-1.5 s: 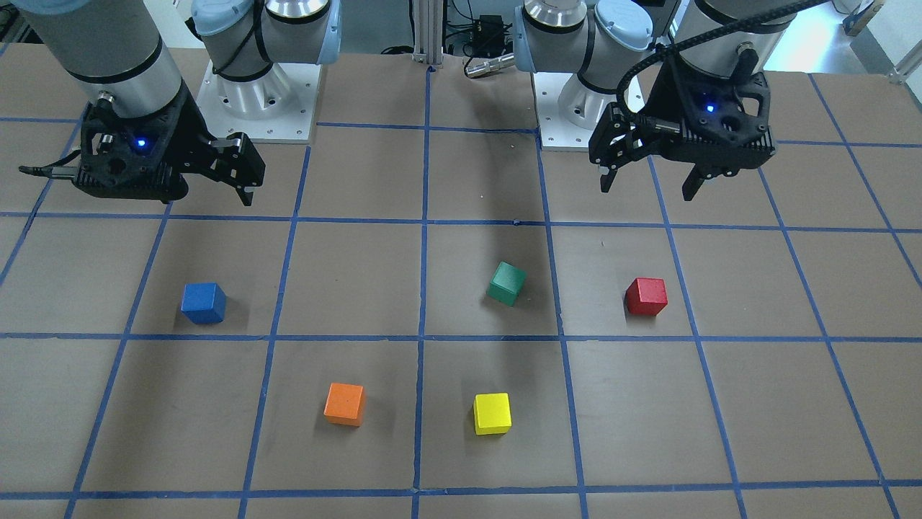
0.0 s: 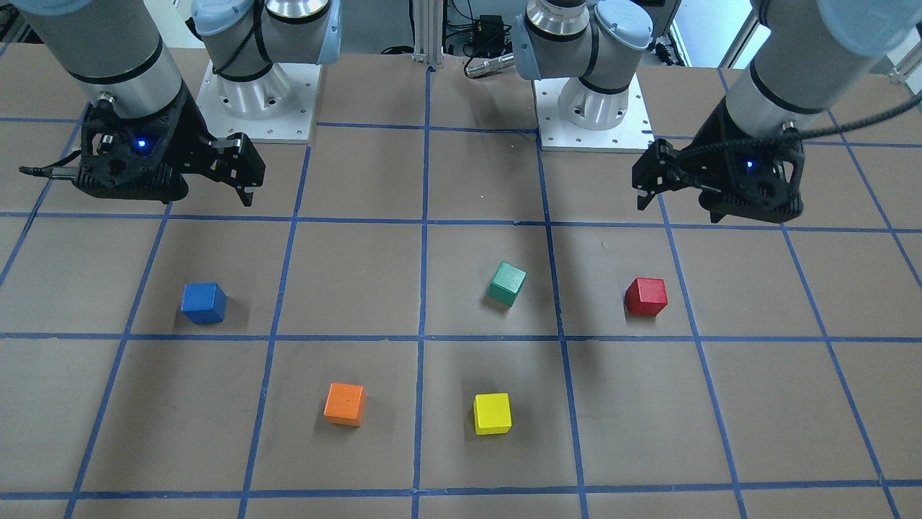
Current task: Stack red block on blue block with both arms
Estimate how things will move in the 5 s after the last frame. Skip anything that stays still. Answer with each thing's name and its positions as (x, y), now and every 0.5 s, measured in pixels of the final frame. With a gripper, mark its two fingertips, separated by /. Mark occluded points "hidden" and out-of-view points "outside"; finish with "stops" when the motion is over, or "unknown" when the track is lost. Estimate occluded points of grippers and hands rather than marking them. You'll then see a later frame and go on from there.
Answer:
red block: (645, 297) (645, 297) (645, 297) (644, 299) (628, 302) (591, 304) (508, 304) (454, 314) (424, 333) stops
robot's left gripper: (709, 224)/(644, 212) (694, 271)/(639, 261) (680, 285)/(631, 277) (666, 295)/(620, 287) (652, 304)/(625, 299) (609, 306)/(579, 302) (522, 305)/(490, 303) (460, 314)/(429, 314) (436, 334)/(406, 334) (455, 343)/(404, 344) (511, 333)/(453, 331)

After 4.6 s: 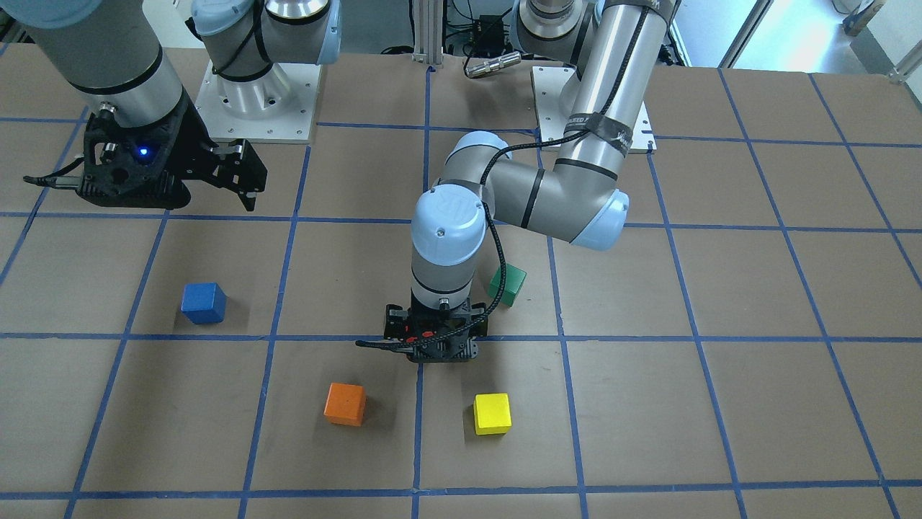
red block: (419, 339) (419, 339) (419, 339) (419, 339) (419, 339) (419, 339) (419, 341) (410, 341) (393, 339) (325, 323) (247, 305)
robot's left gripper: (461, 343)/(407, 345) (543, 323)/(483, 319) (644, 254)/(578, 244) (671, 208)/(600, 197) (676, 203)/(604, 196) (674, 190)/(603, 184) (672, 188)/(601, 182) stops
robot's right gripper: (250, 206)/(178, 204) (258, 220)/(187, 219) (319, 274)/(250, 278) (403, 319)/(342, 323) (443, 324)/(388, 327) (447, 327)/(395, 329) (446, 331)/(396, 332) (438, 337)/(408, 338) (422, 332)/(389, 332) (319, 313)/(283, 310) (234, 281)/(197, 280)

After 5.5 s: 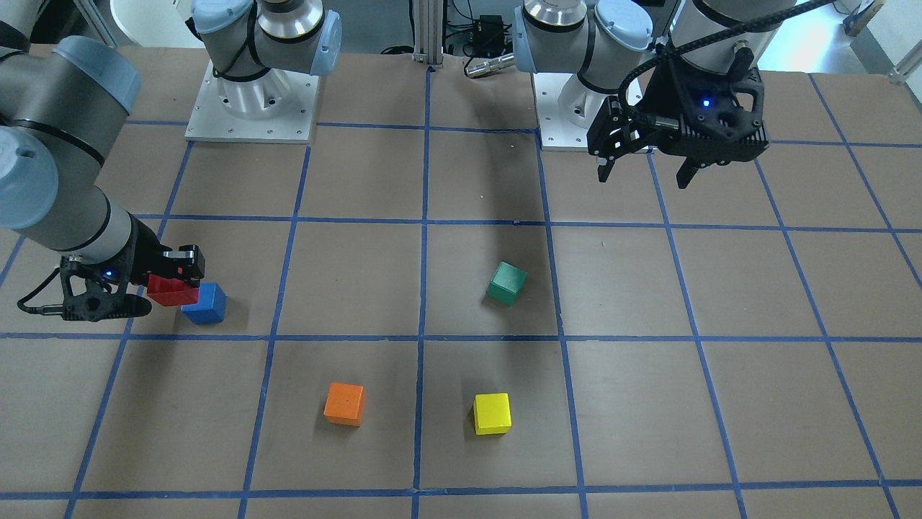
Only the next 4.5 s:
robot's right gripper: (198, 281)/(162, 284) (202, 285)/(168, 289) (205, 286)/(171, 290) (210, 285)/(177, 289) (212, 285)/(173, 290) (215, 283)/(161, 289) (185, 265)/(120, 270) (204, 223)/(130, 225) (229, 203)/(153, 205) (251, 192)/(175, 198)

